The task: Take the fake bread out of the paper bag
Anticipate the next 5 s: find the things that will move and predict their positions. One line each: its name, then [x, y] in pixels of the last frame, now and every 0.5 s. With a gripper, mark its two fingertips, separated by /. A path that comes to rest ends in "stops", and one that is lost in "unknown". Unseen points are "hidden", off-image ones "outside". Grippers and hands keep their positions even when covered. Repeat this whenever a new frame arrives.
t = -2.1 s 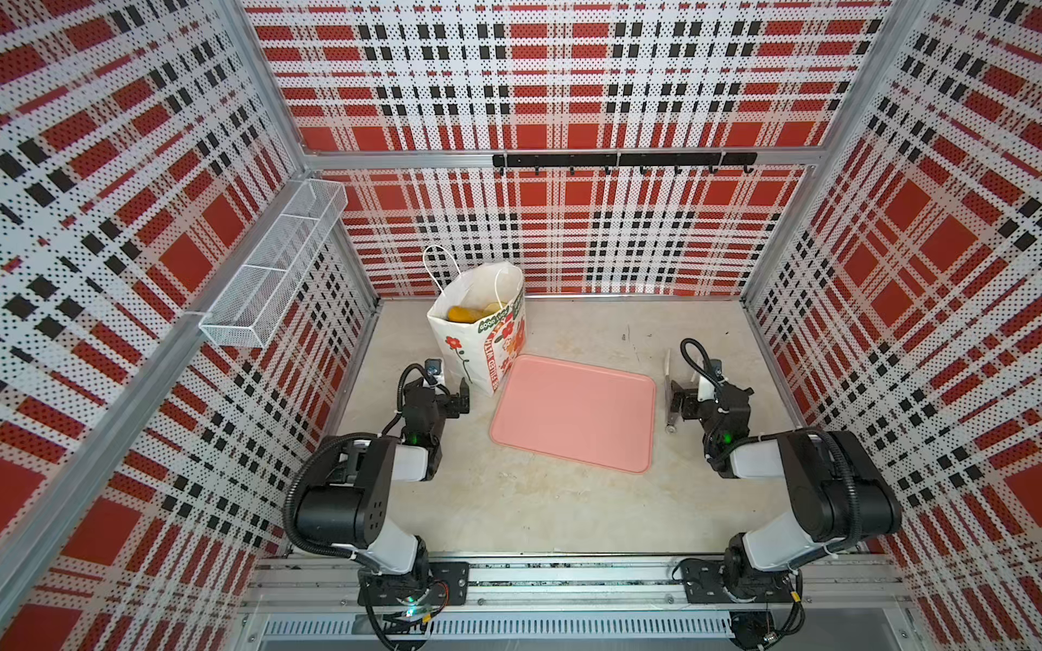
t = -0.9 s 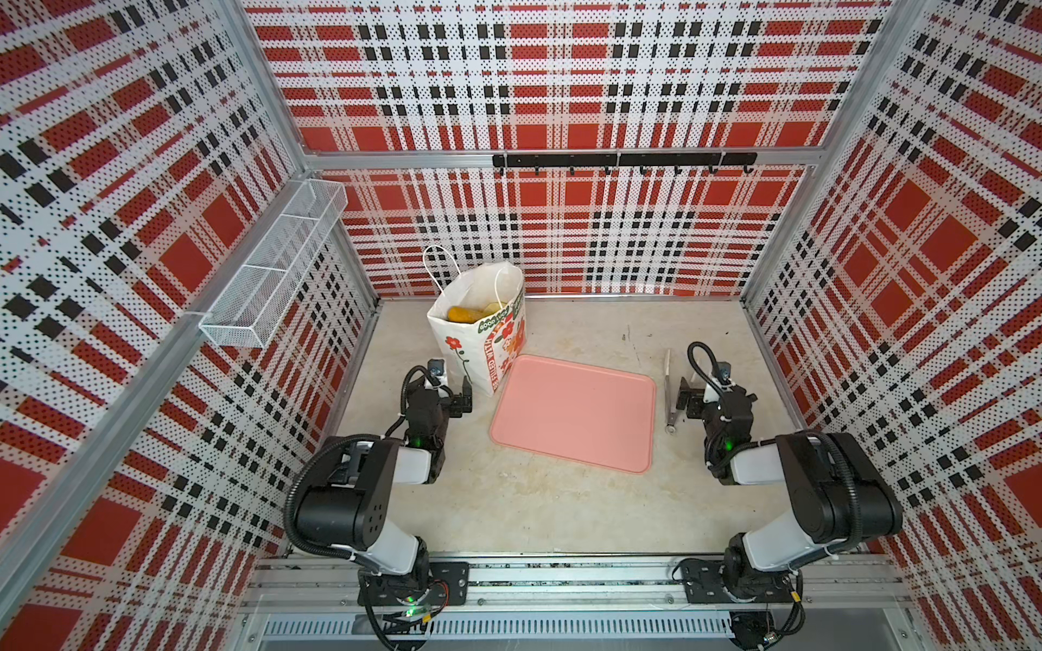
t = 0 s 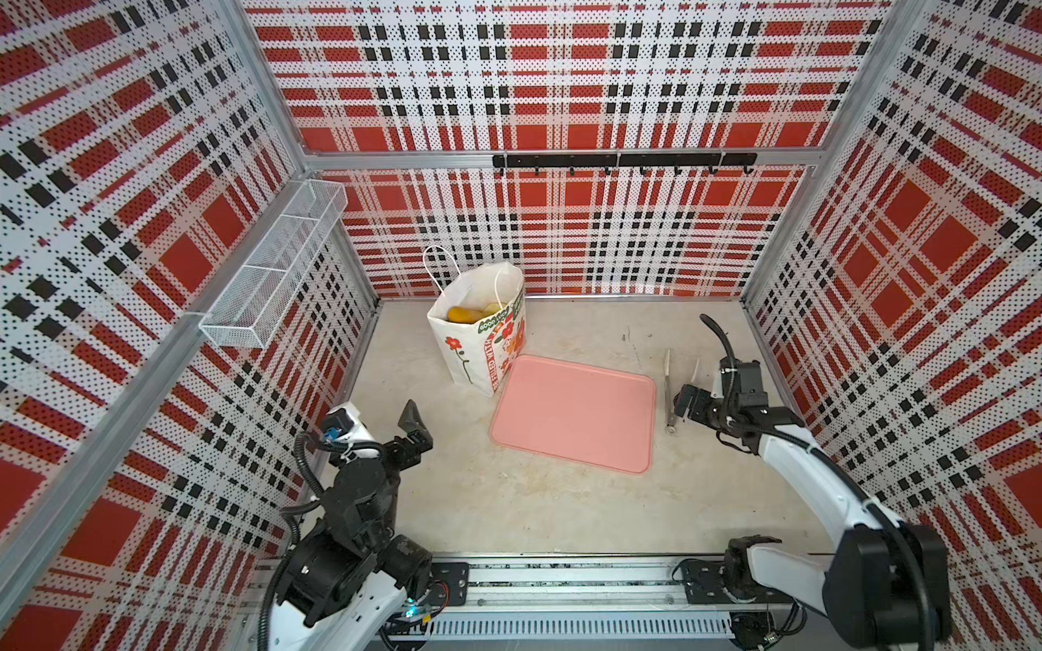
metal tongs with white tips: [677, 391] [677, 391] [676, 391] [675, 391] [676, 388] [684, 381] [685, 389] [688, 409] [693, 422] [695, 426] [689, 420]
small yellow bread roll: [493, 309] [493, 309] [493, 309] [493, 309] [493, 309] [493, 309] [493, 309] [493, 309] [493, 309] [493, 309] [472, 308]
robot's left gripper: [366, 423]/[412, 403] [396, 430]/[443, 420] [404, 430]/[451, 423] [406, 429]/[453, 424] [407, 429]/[454, 424] [412, 425]/[460, 422] [379, 311]/[432, 304] [417, 288]/[459, 285] [430, 294]/[463, 291] [445, 295]/[467, 293] [460, 295]/[463, 295]
robot's right gripper: [675, 399]/[712, 413] [657, 400]/[688, 407] [663, 403]/[693, 407] [662, 397]/[687, 400] [667, 402]/[684, 405] [679, 392]/[697, 394] [677, 392]/[694, 395] [681, 422]/[698, 425] [685, 432]/[701, 435] stops

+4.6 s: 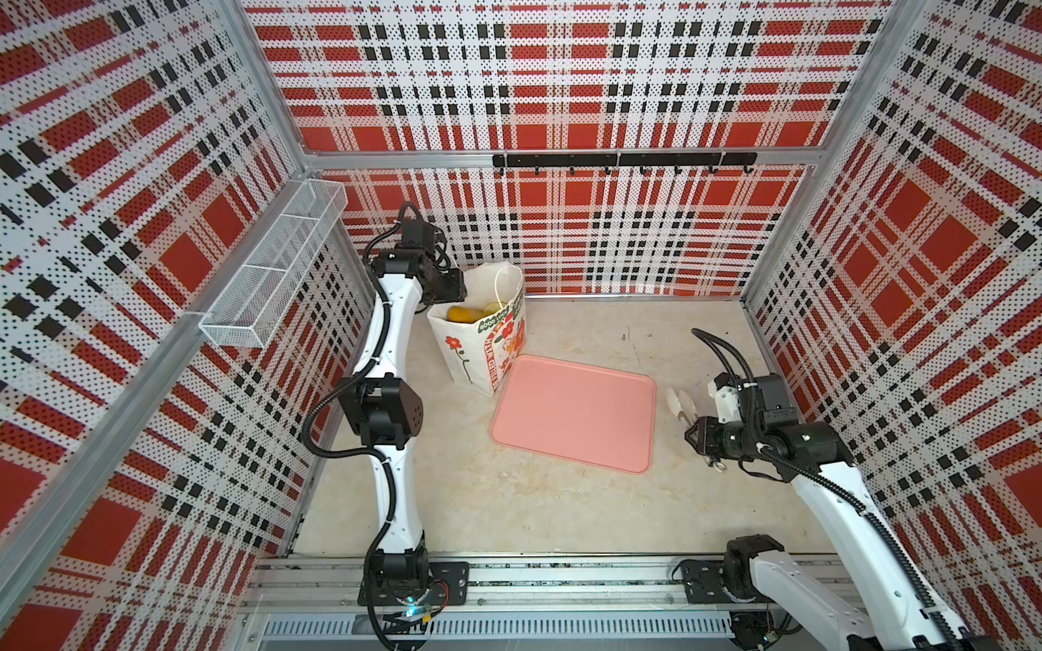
white flowered paper bag: [480, 327] [459, 326] [437, 324] [443, 343] [450, 365] [451, 372] stops
metal tongs with white tips: [695, 426] [687, 418] [679, 410] [652, 409] [604, 411] [541, 412] [516, 411] [500, 410] [497, 409] [500, 405] [513, 401]
oval bread loaf: [467, 316] [449, 316] [432, 316] [446, 346] [460, 379] [460, 388] [461, 390] [461, 390] [463, 391] [469, 387] [481, 382]
small yellow bread roll: [493, 309] [467, 308] [440, 306] hidden hidden hidden hidden hidden hidden hidden [477, 350]
robot's left gripper: [449, 295]/[467, 293] [459, 295]/[459, 295] [418, 286]/[418, 286] [430, 305]/[430, 305] [453, 343]/[454, 343] [462, 358]/[462, 358] stops
robot's right gripper: [686, 436]/[701, 439] [687, 436]/[702, 439] [673, 422]/[686, 424] [637, 423]/[649, 422] [604, 421]/[616, 419] [532, 422]/[543, 423] [505, 414]/[516, 417] [495, 417]/[508, 421] [493, 419]/[501, 422] [501, 414]/[511, 416] [511, 410]/[519, 412]

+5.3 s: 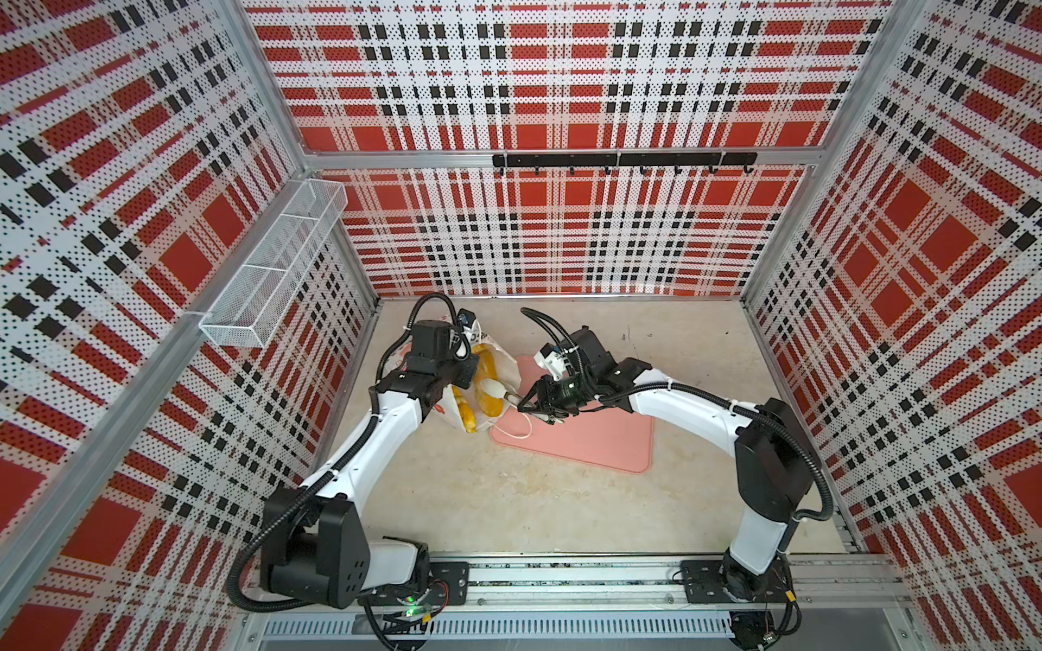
metal tongs with white tips: [523, 402] [537, 423] [632, 430] [645, 446] [648, 451] [633, 485] [630, 485] [630, 485] [629, 485] [641, 487] [640, 495]
oval bread loaf: [487, 382] [500, 400] [602, 389] [620, 415] [627, 418] [632, 420] [634, 422] [635, 422] [635, 422] [641, 422] [634, 426]
robot's right gripper: [518, 410]/[527, 413] [541, 435]/[550, 436] [628, 440]/[637, 443] [642, 454]/[650, 459] [644, 460]/[660, 469] [660, 448]/[678, 457] [635, 472]/[663, 479] [610, 503]/[644, 506] [620, 499]/[643, 503] [634, 500]/[646, 501] [634, 508]/[654, 509]

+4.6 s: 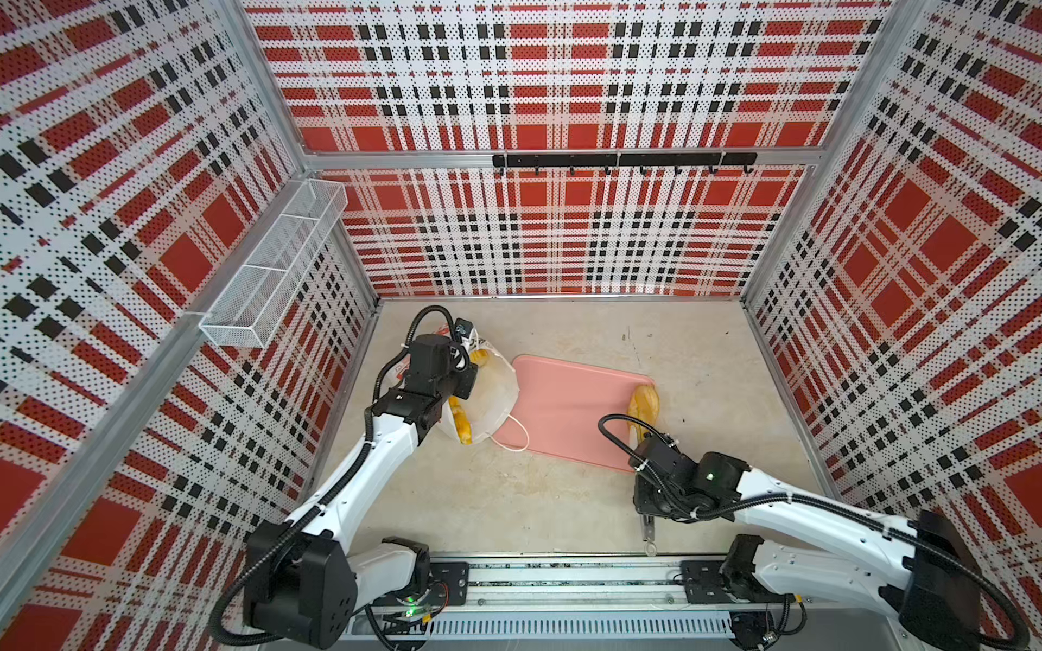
metal tongs with white tips: [645, 488] [639, 496] [635, 503] [635, 503] [636, 503] [644, 494] [672, 450] [690, 414] [696, 410] stops
oval bread loaf: [643, 422] [631, 427] stops
robot's right gripper: [636, 500]/[650, 502] [633, 510]/[654, 510] [626, 501]/[650, 501] [635, 501]/[657, 502] [640, 496]/[651, 497] [647, 495]/[650, 495] [673, 456]/[676, 457] [702, 413]/[705, 414] [699, 396]/[728, 406] [688, 429]/[718, 436] [692, 425]/[699, 427]

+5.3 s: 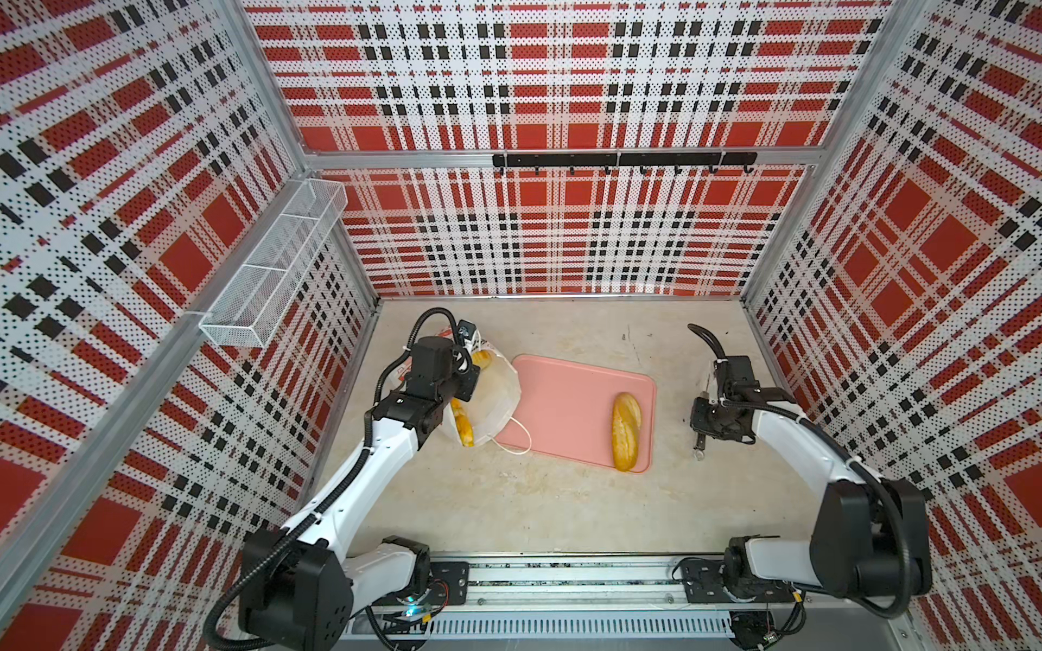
white flowered paper bag: [464, 386] [462, 387] [466, 389] [472, 391] [472, 391] [472, 391] [471, 391] [471, 391] [471, 390] [459, 387] [433, 386]
metal tongs with white tips: [703, 412] [700, 399] [684, 389] [565, 405] [532, 428] [518, 443] [506, 443] [512, 446] [532, 448] [560, 451] [583, 461]
twisted bread stick: [461, 422] [459, 422] [461, 422] [467, 423] [467, 425] [469, 425] [467, 425] [471, 424] [483, 421] [511, 411] [532, 417]
robot's left gripper: [464, 361]/[465, 362] [464, 361]/[464, 361] [466, 362]/[467, 362] [473, 366]/[473, 366] [474, 366]/[474, 366] [474, 367]/[475, 367] [474, 367]/[474, 367] [474, 367]/[474, 367] [468, 363]/[468, 363] [452, 356]/[452, 357] [430, 357]/[430, 357]
robot's right gripper: [696, 425]/[703, 427] [691, 412]/[706, 418] [677, 403]/[687, 406] [575, 425]/[585, 426] [538, 446]/[550, 447] [525, 460]/[535, 460] [514, 461]/[525, 461] [519, 466]/[528, 466] [543, 462]/[551, 462] [572, 472]/[579, 473] [593, 482]/[599, 484]

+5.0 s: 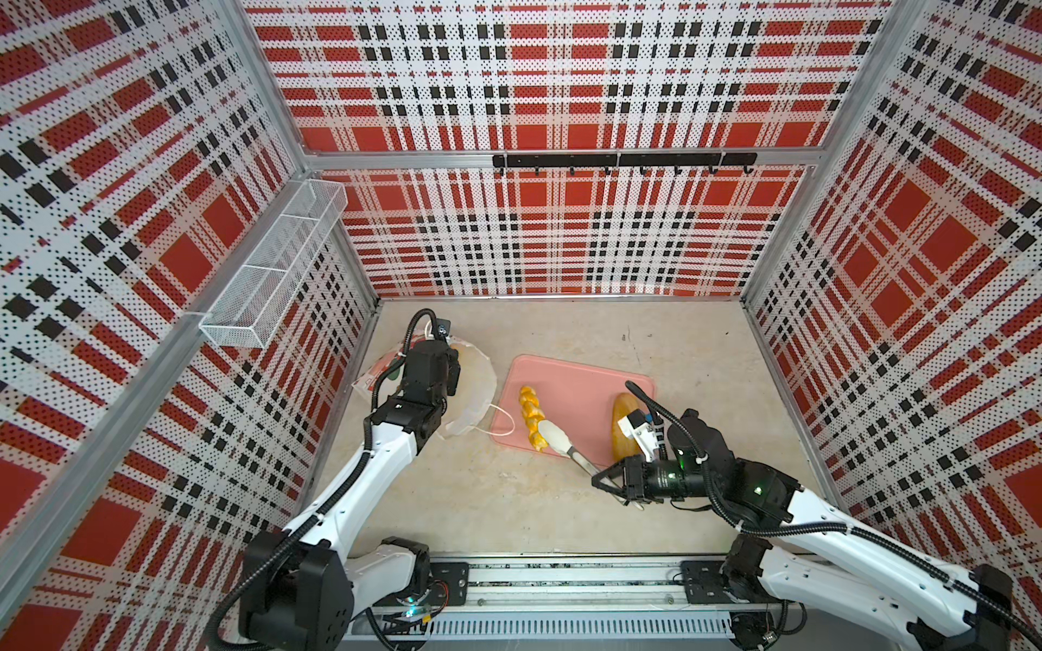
white flowered paper bag: [433, 386] [433, 386] [433, 386] [433, 386] [433, 387] [441, 391] [451, 395] stops
metal tongs with white tips: [583, 461] [599, 452] [605, 450] [608, 455] [614, 460] [584, 448] [545, 431] [513, 418] [498, 409] [492, 405] [502, 441]
twisted bread stick: [532, 417] [560, 407] [577, 404] [582, 406] [584, 408] hidden hidden hidden [596, 404] stops
small yellow bread roll: hidden hidden hidden hidden hidden hidden hidden [484, 370] [484, 373] hidden [487, 395]
robot's left gripper: [430, 357]/[430, 357] [430, 357]/[430, 357] [429, 357]/[430, 357] [429, 357]/[430, 357] [433, 358]/[433, 358] [434, 359]/[435, 359] [462, 370]/[463, 370] stops
robot's right gripper: [593, 482]/[599, 484] [604, 475]/[610, 477] [609, 469]/[616, 472] [609, 472]/[616, 476] [614, 478]/[626, 483] [626, 462]/[638, 465] [565, 435]/[574, 436] [514, 436]/[524, 441] [494, 421]/[502, 428] [488, 414]/[492, 418] [501, 457]/[505, 460]

